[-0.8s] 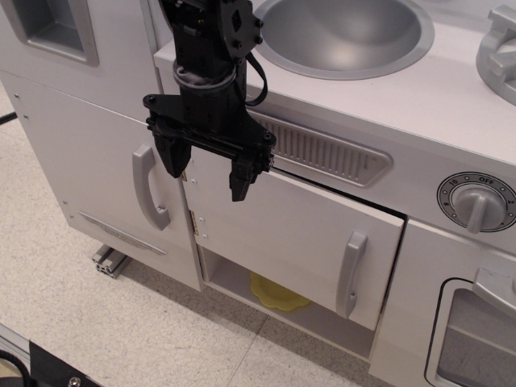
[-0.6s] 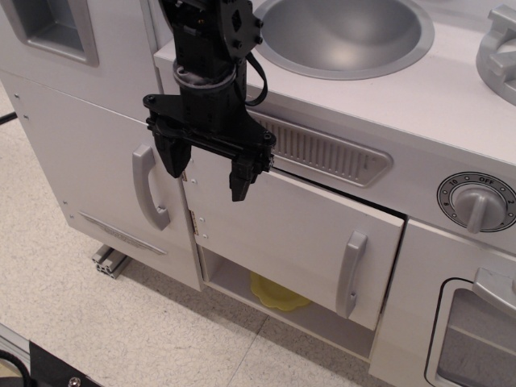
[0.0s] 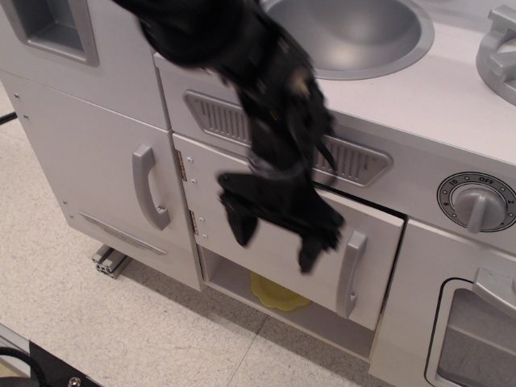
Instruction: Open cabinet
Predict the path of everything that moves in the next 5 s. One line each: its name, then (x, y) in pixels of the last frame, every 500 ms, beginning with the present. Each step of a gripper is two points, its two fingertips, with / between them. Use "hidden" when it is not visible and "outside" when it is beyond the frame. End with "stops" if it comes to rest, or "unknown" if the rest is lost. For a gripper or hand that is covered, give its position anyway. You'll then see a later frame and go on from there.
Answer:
white cabinet door with gray handle: (286, 233) (286, 233) (286, 233) (285, 235) (279, 244) (272, 253) (271, 255) (271, 255) (264, 260) (241, 272) (182, 289)
black robot gripper: (244, 246)/(305, 273) (287, 278)/(344, 302) (309, 280)/(349, 298) (319, 282)/(345, 294) (277, 283)/(301, 295) (235, 284)/(256, 295) (265, 256)/(302, 275) (314, 222)/(369, 249) (311, 242)/(367, 270) (274, 264)/(325, 292) (202, 251)/(248, 277)

